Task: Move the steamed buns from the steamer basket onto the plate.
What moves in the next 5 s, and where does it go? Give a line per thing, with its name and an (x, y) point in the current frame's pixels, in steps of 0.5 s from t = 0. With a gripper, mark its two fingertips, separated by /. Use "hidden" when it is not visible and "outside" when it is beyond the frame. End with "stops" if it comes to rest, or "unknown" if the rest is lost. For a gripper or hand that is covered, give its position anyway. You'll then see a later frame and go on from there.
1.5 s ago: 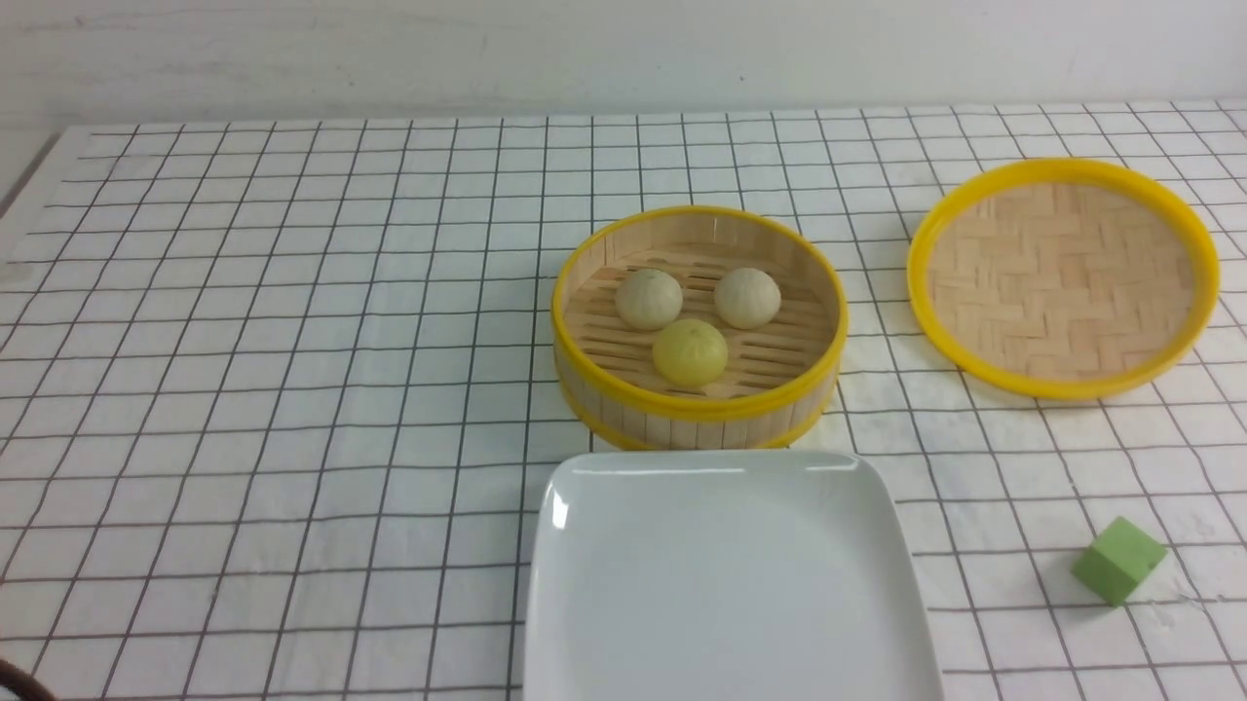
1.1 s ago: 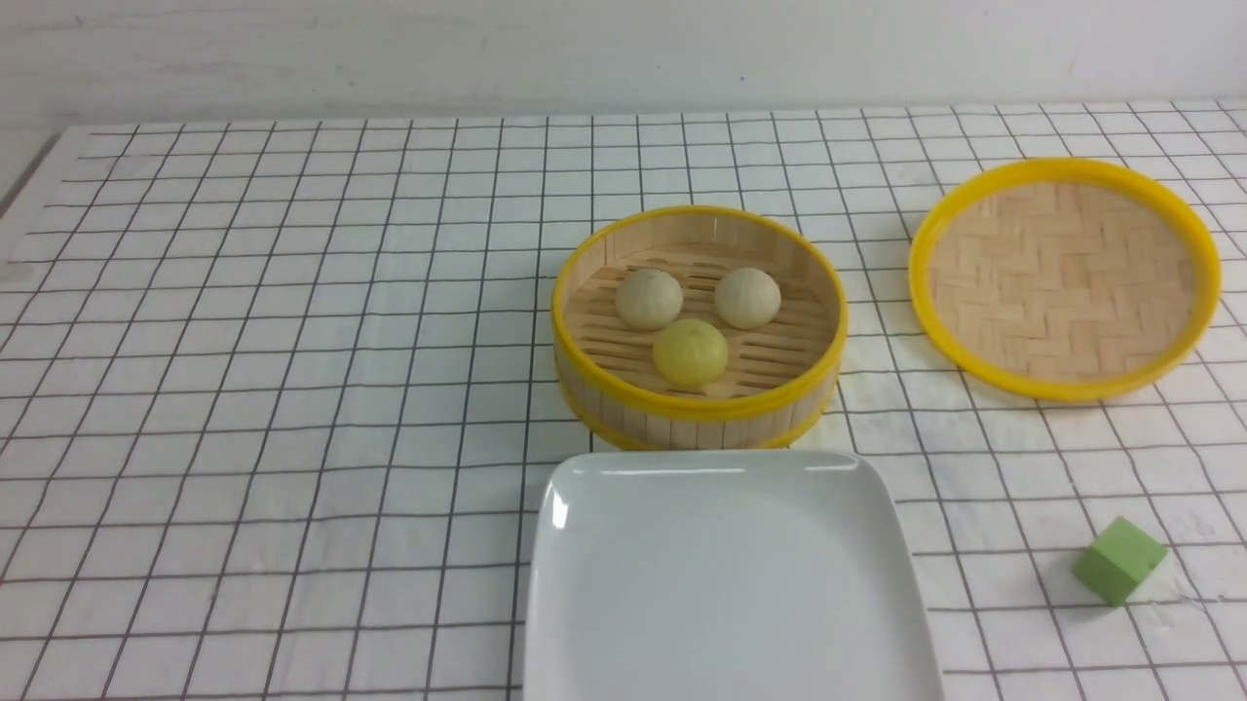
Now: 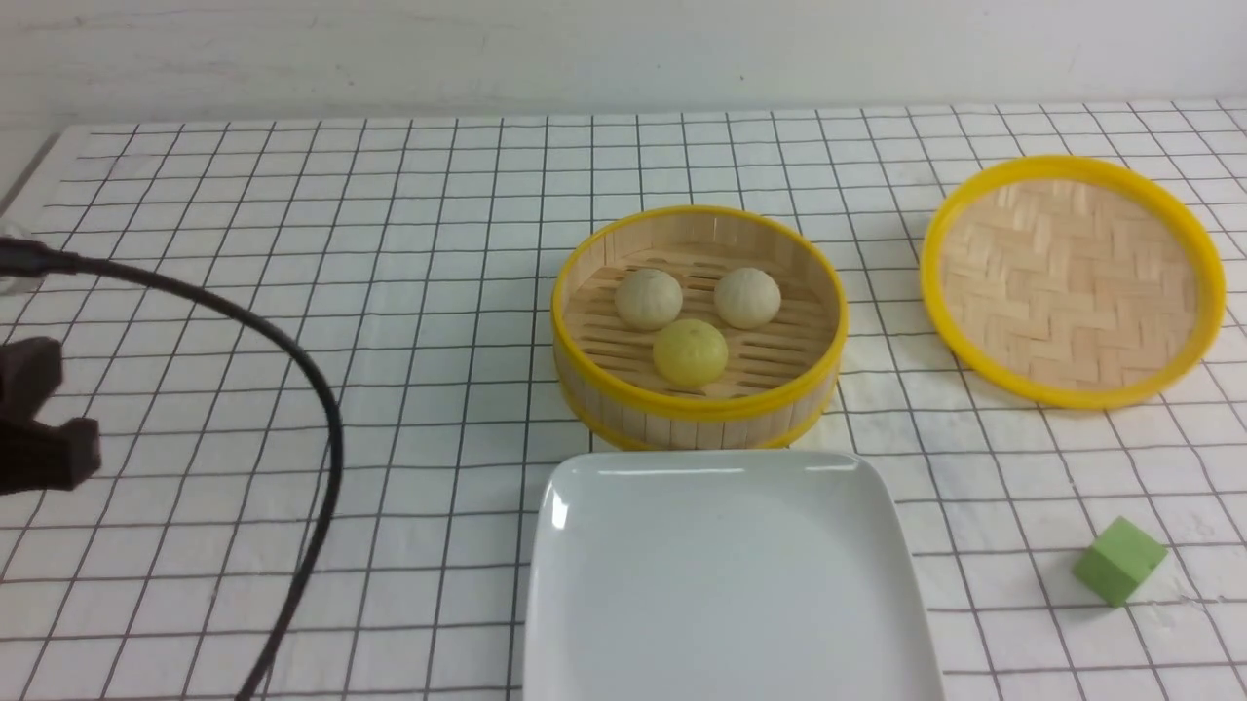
white steamed bun: (746, 298) (746, 298) (746, 298) (746, 298) (746, 298) (746, 298) (746, 298) (746, 298) (747, 295) (750, 290) (751, 265)
robot's left gripper: outside/(40, 353) (124, 283)/(176, 297) (153, 300)/(202, 310) (164, 308)/(213, 320) (165, 308)/(213, 320) (221, 355)/(264, 365) (248, 362)/(288, 375) (249, 360)/(289, 373) (250, 360)/(290, 373) stops
robot's right gripper: outside outside outside (1124, 101)/(1145, 92) (1109, 184)/(1136, 170) (924, 158)/(945, 144) (795, 239)/(813, 225) (769, 271)/(793, 248) (733, 304)/(760, 277) (733, 311)/(759, 279) (747, 295)/(752, 289)

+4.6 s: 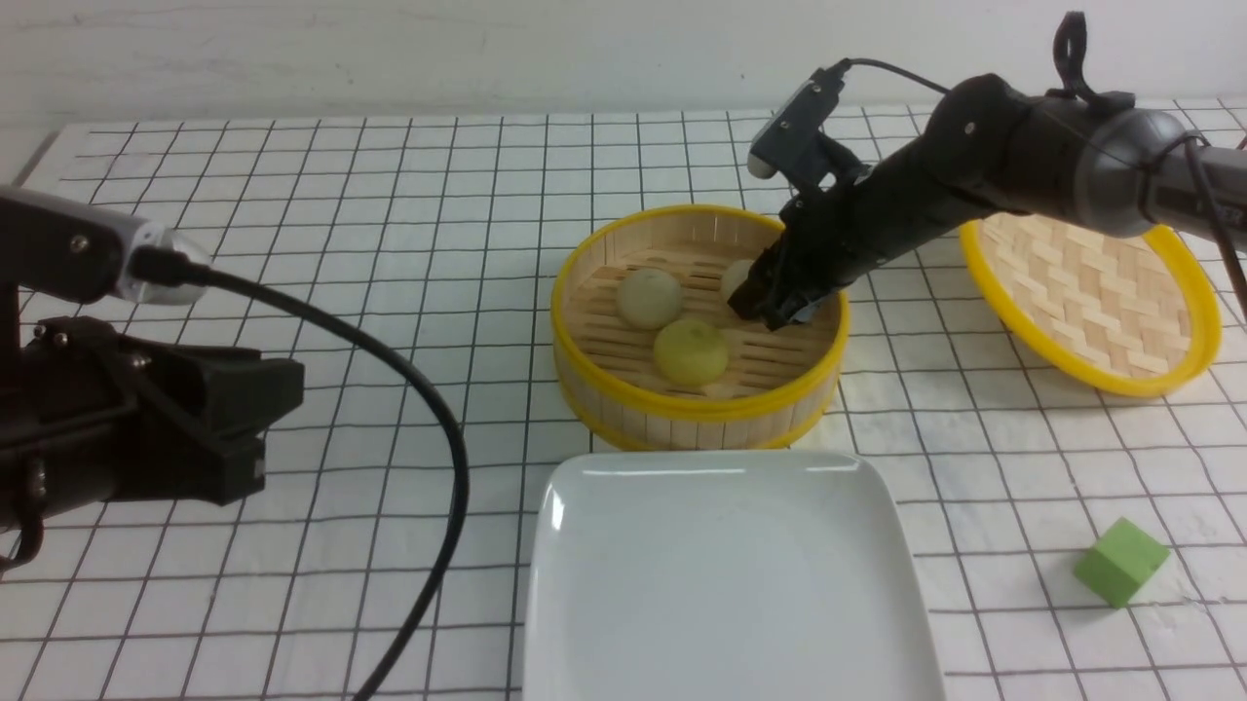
white steamed bun: (752, 288) (751, 259) (792, 205) (839, 324) (845, 459) (835, 512) (828, 532) (822, 551) (818, 563) stops
robot's left gripper: (257, 366)/(296, 380) (257, 366)/(296, 380) (242, 354)/(283, 367) (242, 350)/(283, 363) (248, 355)/(289, 367) (249, 355)/(290, 368) (250, 356)/(291, 369) (251, 355)/(291, 367) (331, 262)/(365, 269) (399, 264)/(422, 280) (626, 244)/(650, 273)
robot's right gripper: (735, 311)/(761, 279) (749, 286)/(750, 285) (782, 163)/(784, 162) (864, 256)/(865, 255) (832, 509)/(834, 508) (821, 510)/(835, 493) (822, 331)/(853, 286) (1080, 46)/outside outside outside outside

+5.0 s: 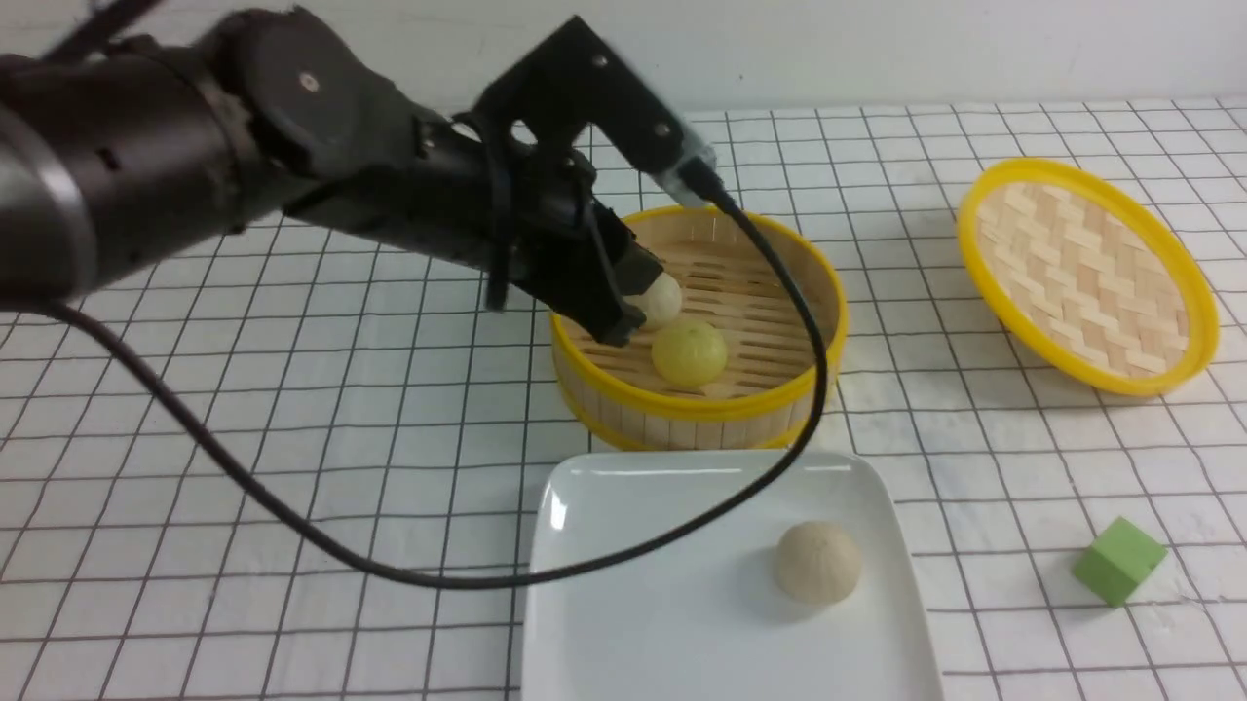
yellow steamed bun: (690, 352) (690, 352) (690, 352) (692, 311) (694, 265) (706, 432) (715, 563) (718, 553) stops
robot's left gripper: (626, 244)/(650, 273) (664, 276)/(685, 301) (672, 327)/(691, 349) (683, 335)/(684, 337) (669, 196)/(671, 197) (708, 403)/(710, 404) (731, 527)/(732, 529) (721, 527)/(726, 532) (710, 402)/(760, 452) (558, 194)/(609, 223) (551, 141)/(596, 168)

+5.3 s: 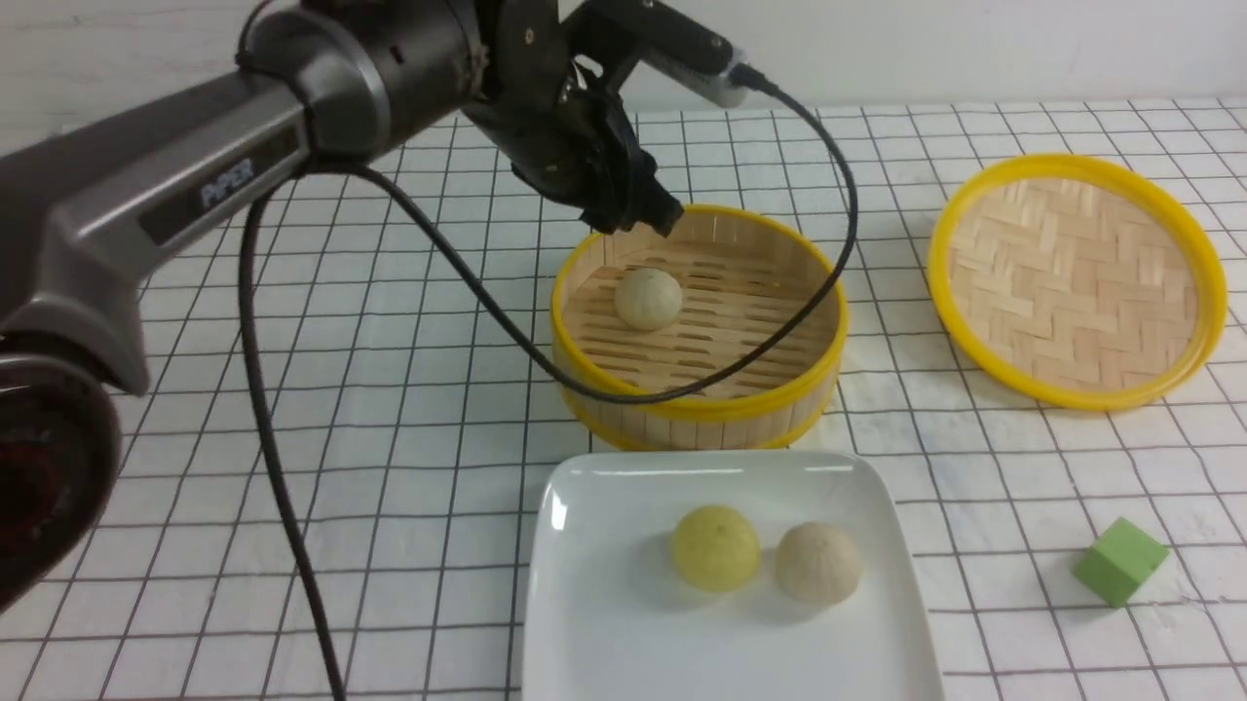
white steamed bun: (649, 298) (649, 298) (649, 298) (649, 298) (631, 230) (636, 285) (640, 455) (592, 522) (610, 520) (608, 555) (594, 565)
robot's left gripper: (594, 192)/(633, 218) (614, 240)/(650, 265) (624, 268)/(660, 290) (646, 294)/(649, 296) (637, 214)/(640, 215) (625, 230)/(629, 231) (644, 406)/(648, 407) (597, 499)/(601, 501) (613, 497)/(617, 500) (598, 521)/(624, 534) (622, 385)/(690, 416)

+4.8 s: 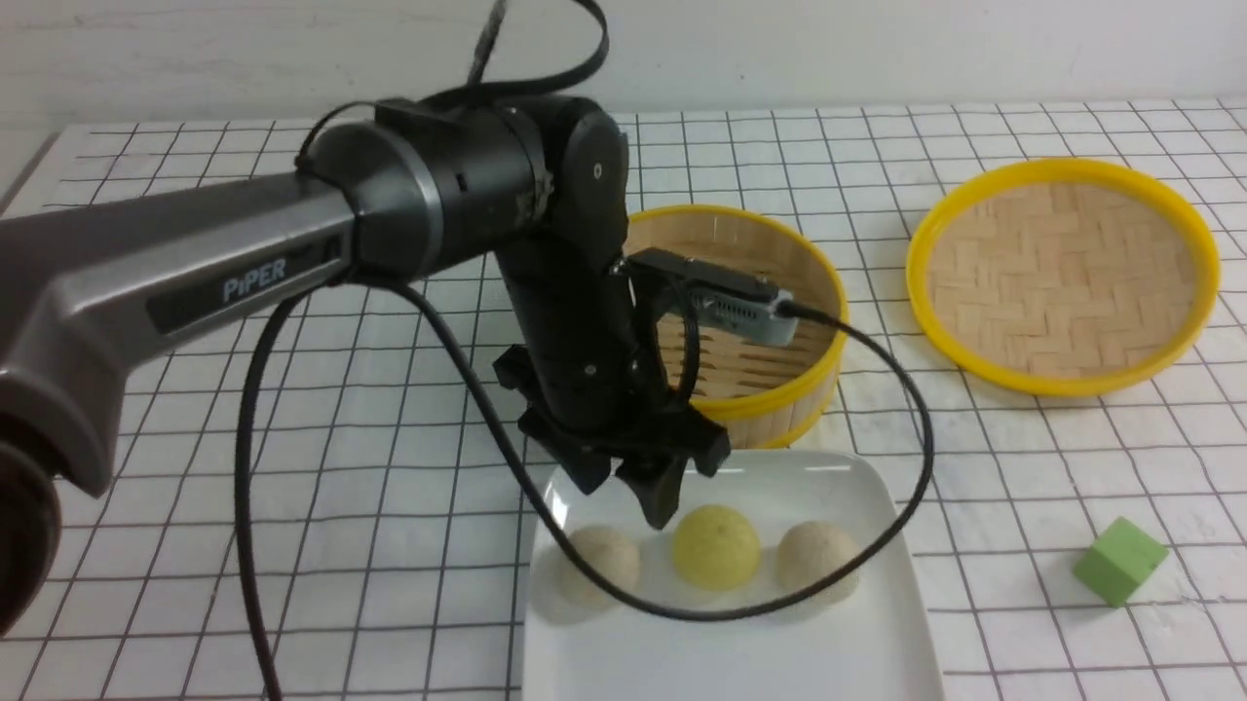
robot's left gripper: (600, 486)/(661, 516) (547, 77)/(628, 117) outside outside outside outside outside outside outside outside/(39, 517) outside/(21, 539)

